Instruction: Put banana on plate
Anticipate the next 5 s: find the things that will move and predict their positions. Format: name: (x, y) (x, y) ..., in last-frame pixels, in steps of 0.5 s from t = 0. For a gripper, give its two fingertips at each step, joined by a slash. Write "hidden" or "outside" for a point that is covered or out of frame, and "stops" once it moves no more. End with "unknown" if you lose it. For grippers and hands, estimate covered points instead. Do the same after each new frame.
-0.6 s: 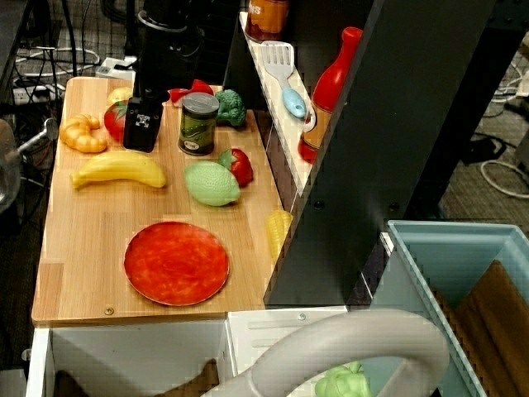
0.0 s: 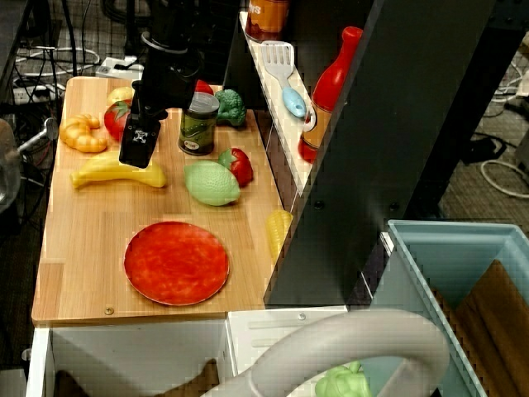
yellow banana: (120, 170) (119, 171) (119, 173) (118, 175) (118, 175) (120, 172) (121, 170) (123, 164) (114, 143) (89, 170) (92, 213)
black robot gripper: (133, 165)/(149, 124) (128, 172)/(143, 131) (122, 178)/(136, 139) (117, 184)/(130, 146) (112, 183)/(126, 147) (116, 178)/(124, 155) (118, 178)/(125, 156) (118, 173)/(126, 152) (108, 152)/(117, 130) (81, 179)/(92, 155) (82, 223)/(95, 197)

